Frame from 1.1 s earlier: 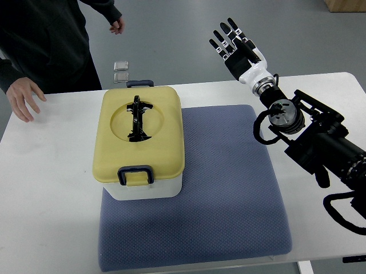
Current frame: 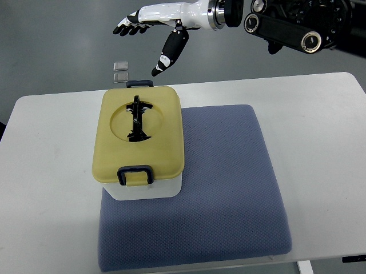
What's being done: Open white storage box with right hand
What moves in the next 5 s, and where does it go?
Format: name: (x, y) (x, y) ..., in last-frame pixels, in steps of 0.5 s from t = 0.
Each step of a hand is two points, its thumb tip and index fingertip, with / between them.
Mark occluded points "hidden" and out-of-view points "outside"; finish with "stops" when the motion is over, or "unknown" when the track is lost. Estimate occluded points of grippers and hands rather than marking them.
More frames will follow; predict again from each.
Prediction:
yellow box lid with black handle: (139, 133) (139, 133) (139, 133) (139, 133) (174, 113) (209, 93) (232, 95) (234, 132) (236, 160) stops
white and black robot hand: (153, 74)/(114, 33) (152, 91)/(117, 63) (151, 107)/(119, 93) (149, 124)/(121, 123) (188, 96)/(164, 97) (228, 69)/(208, 71) (252, 69)/(232, 70) (255, 108)/(229, 105) (252, 123)/(227, 110) (231, 43)/(229, 0) (295, 5)/(280, 0)

